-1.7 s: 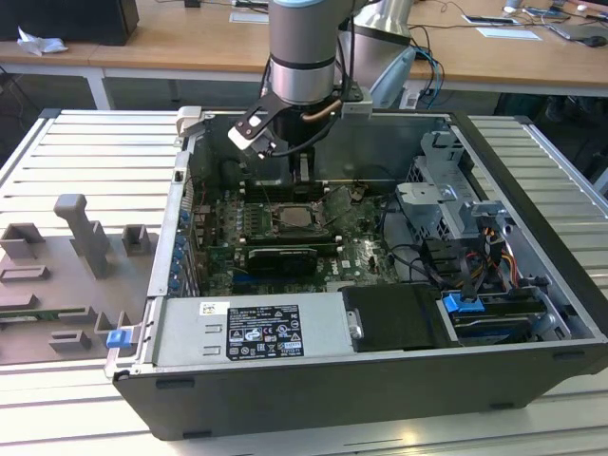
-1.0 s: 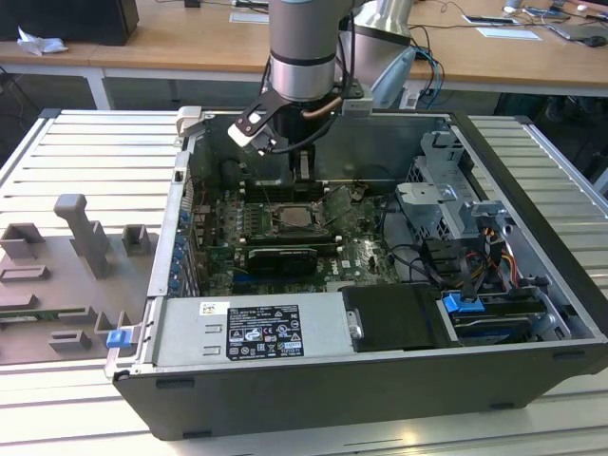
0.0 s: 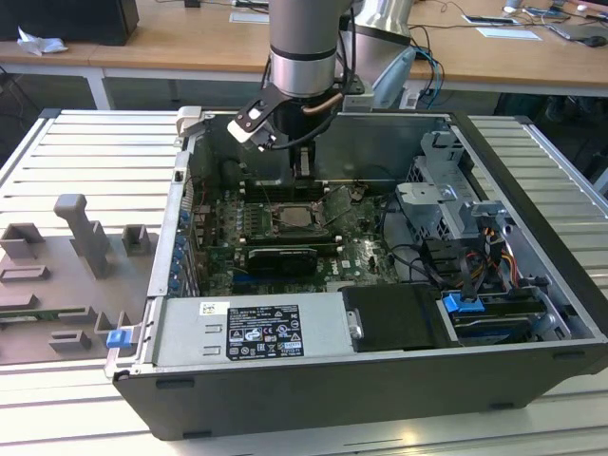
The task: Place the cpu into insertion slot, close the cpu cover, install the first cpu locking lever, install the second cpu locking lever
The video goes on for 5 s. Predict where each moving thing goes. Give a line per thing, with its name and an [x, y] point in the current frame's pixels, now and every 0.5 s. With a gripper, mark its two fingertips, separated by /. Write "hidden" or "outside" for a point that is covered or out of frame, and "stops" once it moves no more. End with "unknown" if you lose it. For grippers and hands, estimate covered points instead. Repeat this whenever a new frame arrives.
gripper: [301, 198]/[301, 197] [301, 196]/[301, 196] [301, 195]/[301, 195] [301, 194]/[301, 194] [301, 194]/[301, 194] [304, 194]/[304, 194] [305, 194]/[305, 193] [306, 191]/[306, 191] [321, 191]/[321, 190] [325, 191]/[325, 190] [329, 191]/[329, 190]

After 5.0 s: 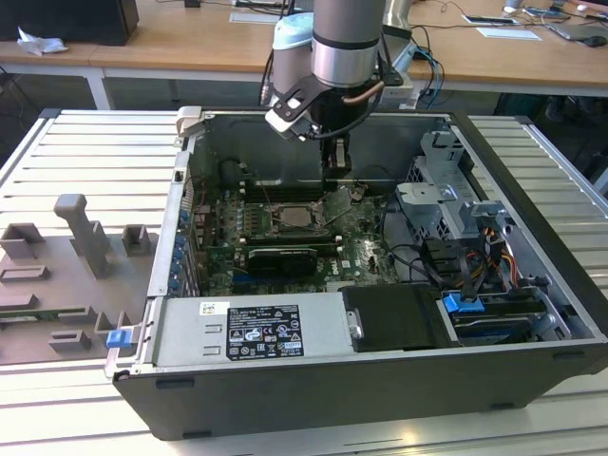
gripper: [329, 191]/[329, 190] [330, 191]/[330, 191] [331, 191]/[331, 191] [340, 192]/[340, 191] [351, 193]/[351, 193] [356, 194]/[356, 193] [361, 195]/[360, 195] [357, 198]/[357, 198] [354, 198]/[354, 198] stops

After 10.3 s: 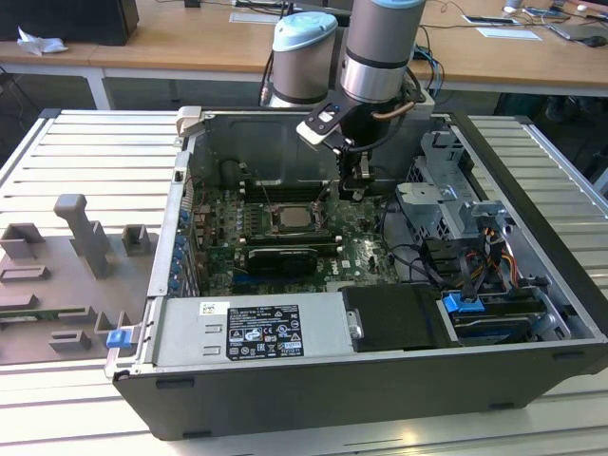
metal CPU socket cover: [324, 201] [323, 201] [323, 201] [322, 200] [320, 200] [319, 200] [318, 200] [313, 204] [307, 209] [302, 213] [296, 218]
gripper: [344, 199]/[344, 199] [343, 199]/[343, 199] [343, 199]/[343, 199] [342, 199]/[341, 199] [340, 199]/[339, 199] [337, 199]/[337, 199] [336, 199]/[335, 199] [330, 199]/[330, 199] [328, 200]/[328, 199] [325, 202]/[325, 201] [319, 204]/[319, 204]

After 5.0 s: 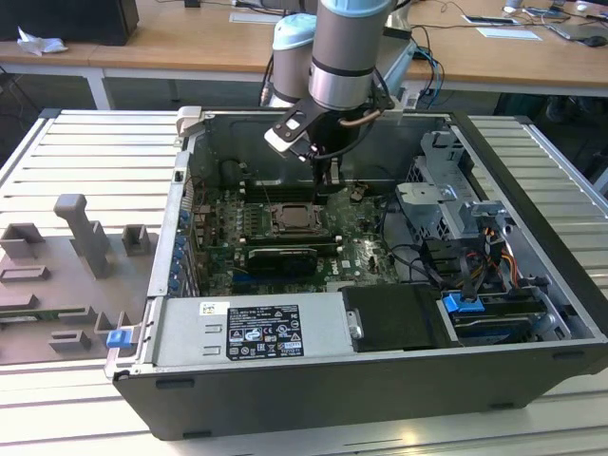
gripper: [319, 204]/[319, 204] [305, 206]/[305, 205] [299, 206]/[299, 206] [297, 206]/[296, 206] [294, 206]/[294, 206] [294, 204]/[294, 204] [295, 196]/[295, 196] [296, 186]/[295, 186] stops

